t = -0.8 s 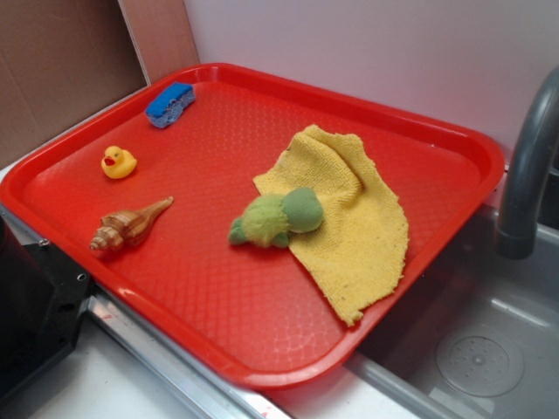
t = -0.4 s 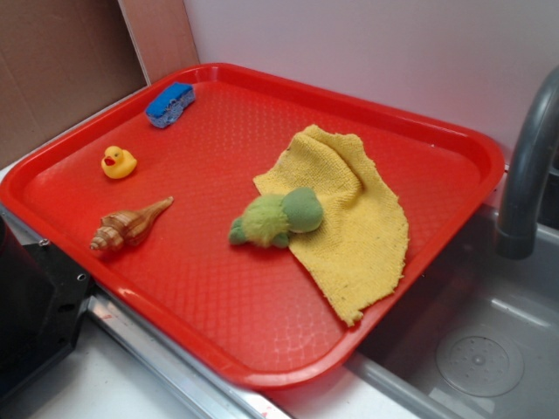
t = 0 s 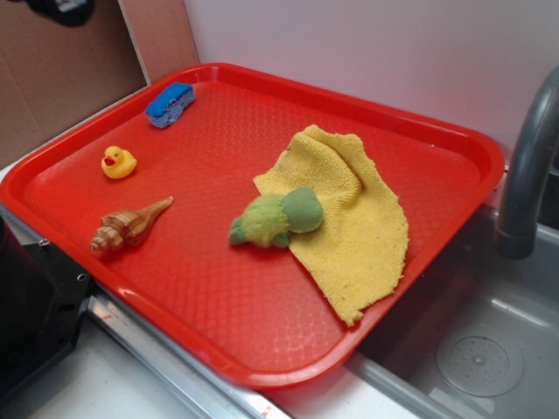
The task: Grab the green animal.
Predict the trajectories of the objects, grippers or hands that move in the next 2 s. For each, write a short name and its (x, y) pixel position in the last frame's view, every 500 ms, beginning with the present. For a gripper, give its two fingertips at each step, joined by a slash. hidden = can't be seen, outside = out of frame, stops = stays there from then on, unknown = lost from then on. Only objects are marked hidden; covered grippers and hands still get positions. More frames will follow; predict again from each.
green plush turtle: (278, 217) (278, 217) (275, 215) (268, 211) (261, 206)
robot's right gripper: (37, 4)/(86, 21) (158, 60)/(203, 88) (236, 142)/(276, 180) (273, 203)/(310, 248) (267, 194)/(294, 224)

